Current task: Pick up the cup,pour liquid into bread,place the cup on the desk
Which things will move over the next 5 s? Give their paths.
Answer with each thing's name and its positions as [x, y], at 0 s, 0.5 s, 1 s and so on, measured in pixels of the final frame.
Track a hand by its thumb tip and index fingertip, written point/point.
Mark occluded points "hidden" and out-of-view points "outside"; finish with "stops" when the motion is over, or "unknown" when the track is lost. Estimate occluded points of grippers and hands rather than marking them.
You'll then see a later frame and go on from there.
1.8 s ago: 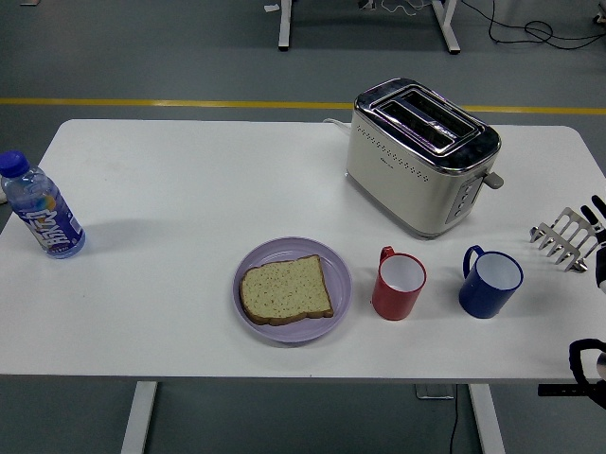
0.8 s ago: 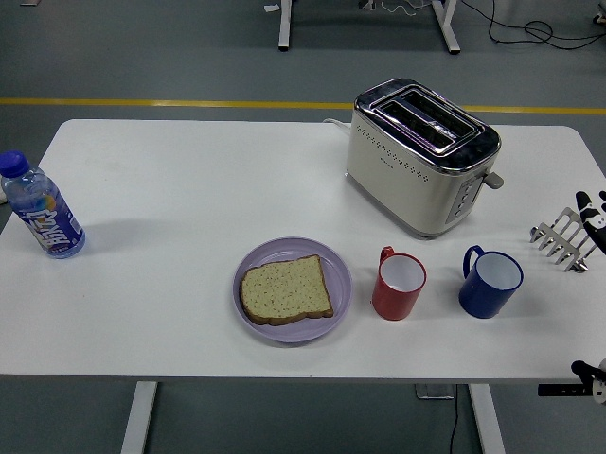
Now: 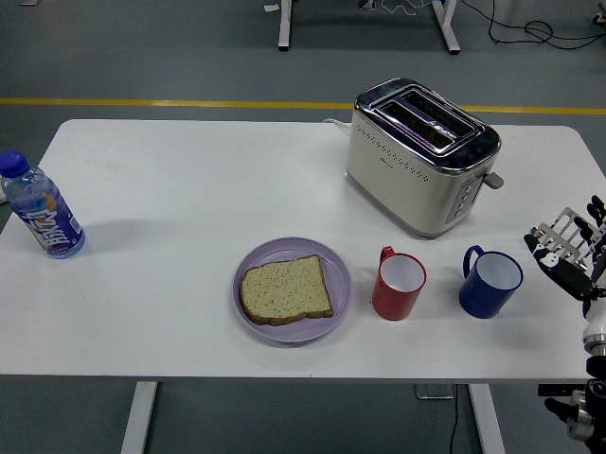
black and white robot hand: [527, 237]/[595, 198] [511, 257]/[575, 214] [495, 276]/[553, 230] [483, 281]/[539, 230] [474, 282]/[528, 231] [469, 281]/[522, 231] [465, 282]/[517, 233] [467, 281]/[521, 235] [465, 282]/[520, 238] stops

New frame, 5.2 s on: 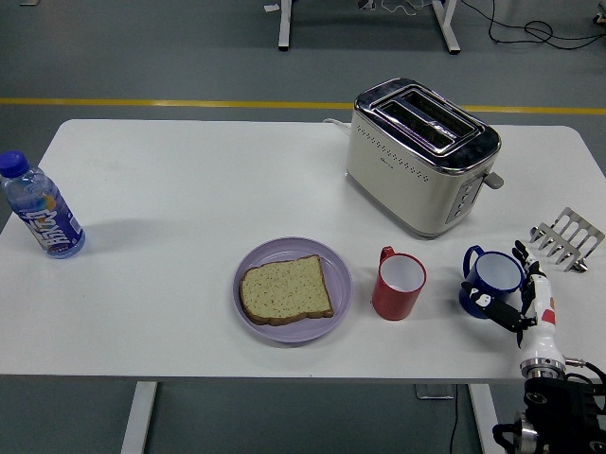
blue mug: [490, 284] [490, 284] [490, 284] [491, 284] [491, 283] [492, 283] [493, 282] [494, 282] [496, 283] [501, 277] [510, 248]
black and white robot hand: [464, 284]/[517, 242] [465, 285]/[515, 245] [463, 286]/[510, 248] [464, 286]/[505, 249] [465, 286]/[505, 250] [466, 285]/[504, 250] [467, 282]/[503, 253] [469, 279]/[506, 254] [473, 277]/[511, 255] [478, 271]/[518, 251] [485, 245]/[527, 223]

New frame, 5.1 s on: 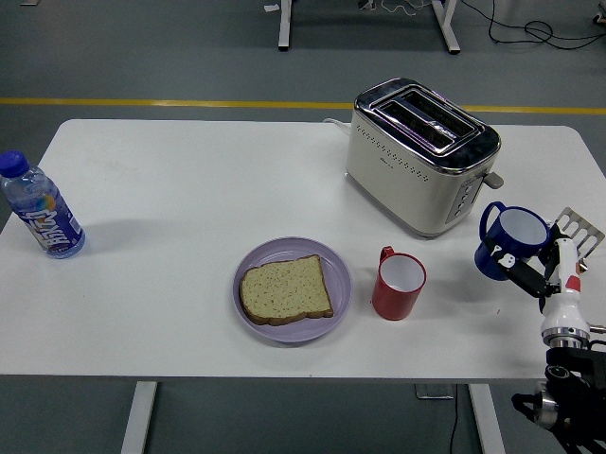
blue mug: [511, 242] [494, 230] [461, 213] [424, 195] [379, 188] [348, 187] [337, 187] [333, 186] [333, 188] [328, 190] [328, 177]
black and white robot hand: [486, 240]/[529, 218] [466, 234]/[506, 203] [431, 222]/[466, 183] [394, 206]/[427, 162] [351, 207]/[377, 159] [324, 212]/[341, 159] [318, 214]/[324, 158] [320, 213]/[315, 157] [325, 215]/[312, 160] [319, 218]/[307, 162] [309, 207]/[315, 145]

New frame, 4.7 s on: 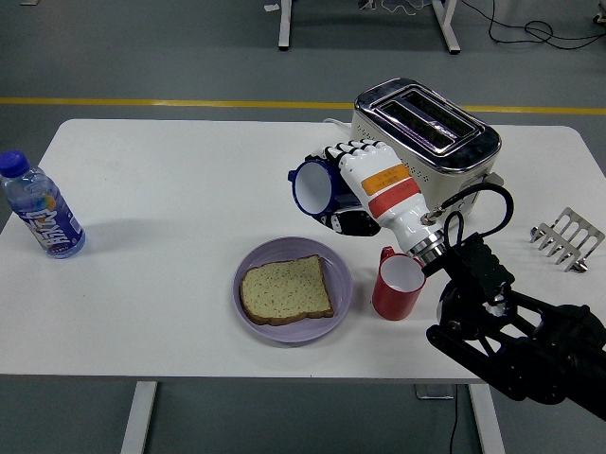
blue mug: [327, 189] [329, 169] [356, 171] [390, 173] [456, 172] [522, 180] [558, 194] [573, 206] [576, 221] [569, 233] [560, 241]
black and white robot hand: [315, 218]/[307, 159] [305, 200]/[320, 135] [333, 191]/[359, 136] [366, 182]/[403, 137] [430, 178]/[472, 136] [494, 184]/[541, 146] [530, 197]/[579, 163] [547, 207]/[596, 176] [551, 221]/[598, 193] [543, 231]/[592, 205] [532, 240]/[581, 214]

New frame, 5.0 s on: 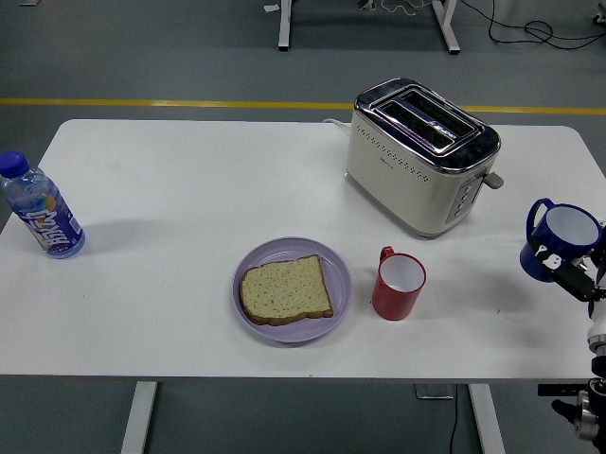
blue mug: [560, 241] [547, 252] [533, 263] [520, 266] [515, 273] [503, 277] [496, 277] [493, 277] [490, 278] stops
black and white robot hand: [532, 240]/[581, 214] [519, 251]/[567, 225] [506, 261]/[551, 236] [495, 265]/[538, 240] [490, 271]/[532, 247] [478, 275]/[517, 250] [472, 275]/[509, 250] [468, 275]/[505, 250] [464, 276]/[501, 250] stops

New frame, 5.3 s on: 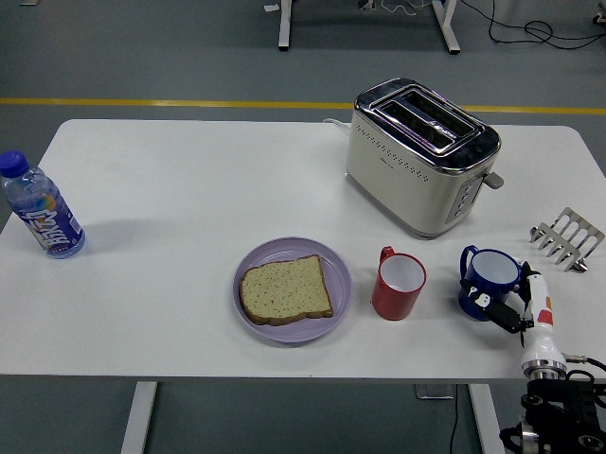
black and white robot hand: [462, 282]/[498, 254] [464, 283]/[499, 255] [461, 282]/[496, 253] [463, 282]/[499, 249] [464, 283]/[506, 246] [463, 287]/[514, 241] [466, 298]/[519, 242] [469, 299]/[523, 240] [464, 278]/[521, 215] [488, 231]/[560, 163] [526, 211]/[604, 149]

